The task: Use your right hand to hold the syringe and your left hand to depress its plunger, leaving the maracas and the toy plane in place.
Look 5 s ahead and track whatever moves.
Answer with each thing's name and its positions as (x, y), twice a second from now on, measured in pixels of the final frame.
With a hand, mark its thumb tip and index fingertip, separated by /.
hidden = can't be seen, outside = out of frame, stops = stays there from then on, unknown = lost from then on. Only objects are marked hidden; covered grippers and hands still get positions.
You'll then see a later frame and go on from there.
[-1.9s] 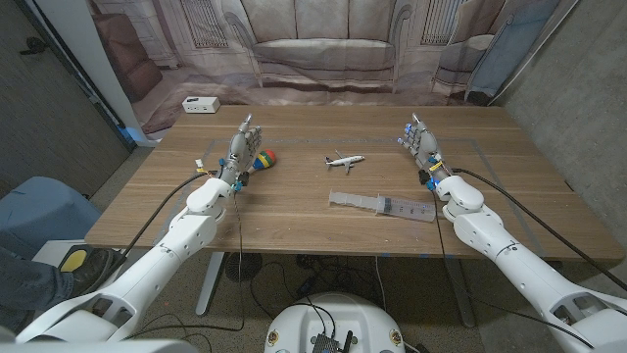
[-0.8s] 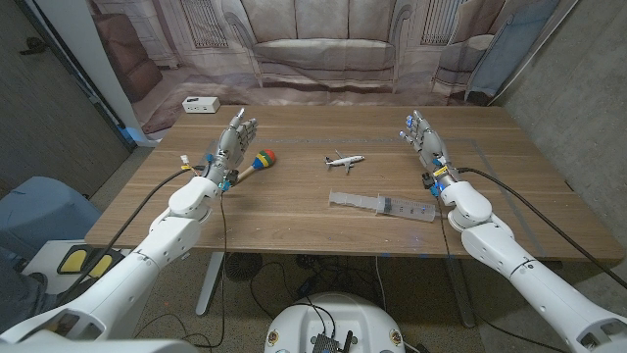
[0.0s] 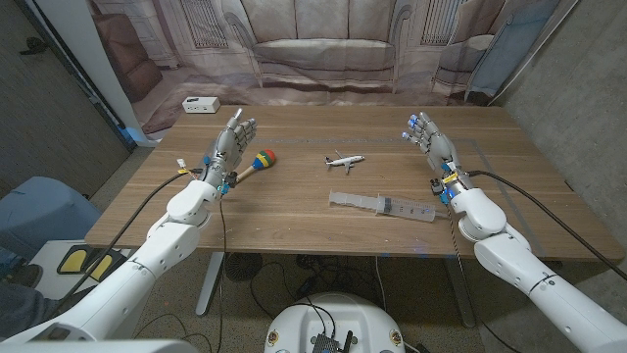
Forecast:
left robot hand: (240, 109)/(254, 120) (240, 108)/(253, 119) (237, 108)/(251, 118) (235, 108)/(249, 117) (233, 108)/(248, 117) (234, 105)/(248, 114) (234, 103)/(249, 111) (235, 100)/(250, 109) (237, 99)/(252, 108) stops
right robot hand: (421, 113)/(411, 117) (423, 117)/(412, 119) (420, 121)/(415, 118) (421, 125)/(419, 121) (422, 129)/(422, 124) (421, 137)/(425, 127) (420, 144)/(428, 130) (418, 152)/(431, 133) (412, 160)/(432, 135) (407, 167)/(428, 136) (401, 174)/(422, 140)

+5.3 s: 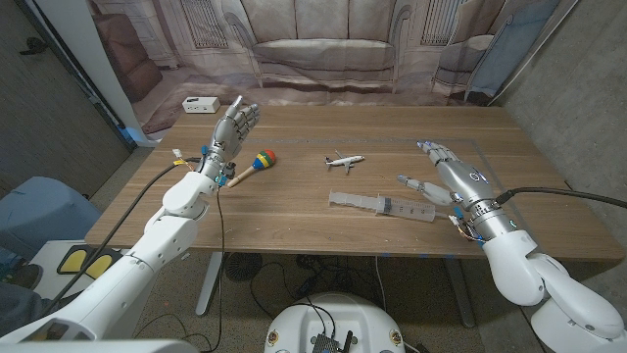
right robot hand: (398, 177)/(418, 143) (394, 186)/(412, 151) (391, 194)/(407, 160) (387, 201)/(401, 168) (385, 205)/(400, 173) (384, 209)/(399, 178) (385, 212)/(400, 181) (388, 214)/(400, 183) (388, 214)/(399, 184) (389, 216)/(398, 188) (391, 218)/(398, 191)

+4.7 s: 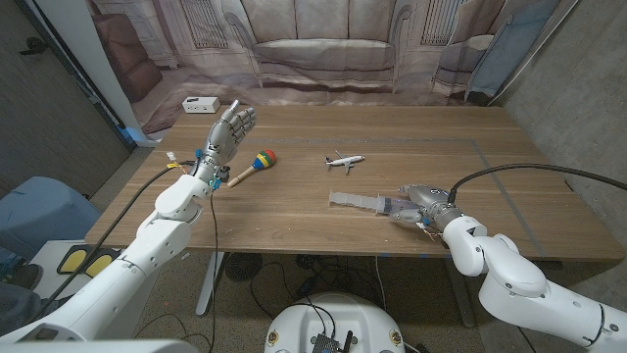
clear plastic syringe: (385, 206) (385, 206) (385, 206) (384, 206) (384, 201) (383, 199) (383, 198) (384, 192) (385, 189) stops
left robot hand: (237, 100)/(253, 109) (237, 100)/(252, 109) (238, 99)/(253, 108) (238, 99)/(254, 107) (238, 99)/(254, 107) (239, 98)/(254, 107) (240, 98)/(255, 106) (243, 95)/(258, 104) (247, 93)/(261, 102) (250, 92)/(263, 102) (252, 91)/(264, 101)
right robot hand: (390, 217)/(398, 189) (391, 219)/(399, 193) (393, 220)/(399, 195) (399, 219)/(401, 198) (401, 217)/(399, 197) (400, 216)/(397, 196) (401, 214)/(396, 193) (400, 208)/(397, 187) (399, 204)/(400, 182) stops

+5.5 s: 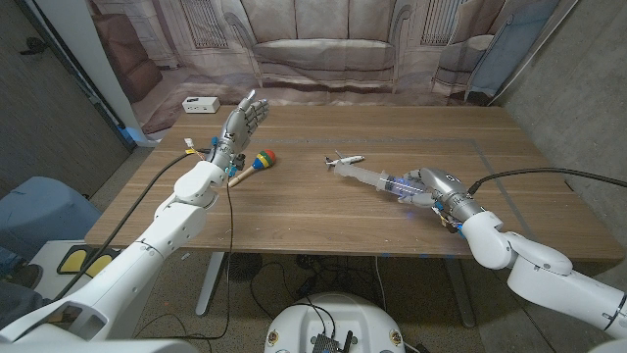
clear plastic syringe: (386, 183) (385, 175) (383, 164) (380, 153) (377, 146) (375, 142) (374, 137) (373, 133) (373, 128) stops
left robot hand: (254, 90)/(265, 100) (256, 88)/(267, 98) (258, 84)/(268, 94) (262, 77)/(272, 87) (267, 70)/(278, 77) (276, 65)/(287, 70) (281, 67)/(292, 71) (288, 69)/(299, 72) (299, 71)/(308, 73) (307, 73)/(313, 74) (311, 74)/(317, 74)
right robot hand: (398, 200)/(404, 178) (395, 194)/(402, 173) (392, 184)/(399, 164) (387, 176)/(396, 155) (384, 169)/(393, 149) (382, 164)/(391, 145) (381, 159)/(390, 141) (380, 154)/(390, 137) (379, 151)/(391, 133) stops

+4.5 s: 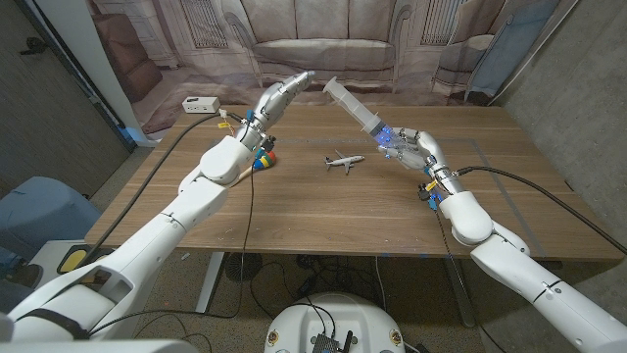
left robot hand: (307, 73)/(313, 74) (311, 74)/(317, 74) (315, 75)/(321, 74) (320, 75)/(327, 73) (322, 76)/(329, 73) (324, 76)/(330, 72) (325, 76)/(331, 71) (328, 76)/(334, 72) (330, 78)/(337, 74) (333, 80)/(339, 75) (335, 82)/(341, 77)

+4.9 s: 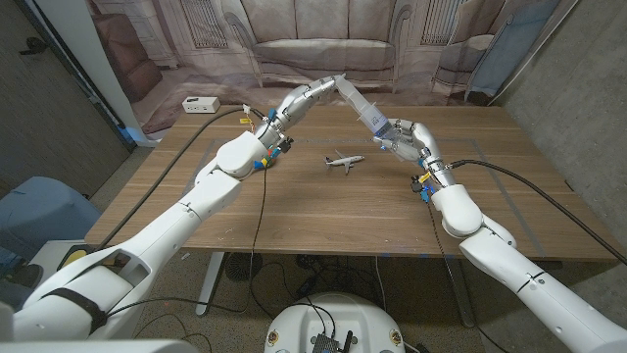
left robot hand: (334, 81)/(341, 76) (337, 83)/(343, 78) (339, 85)/(346, 80) (343, 88)/(350, 83) (346, 90)/(352, 86) (348, 92)/(354, 88) (351, 94)/(357, 90) (353, 97)/(360, 93) (357, 99)/(364, 95) stops

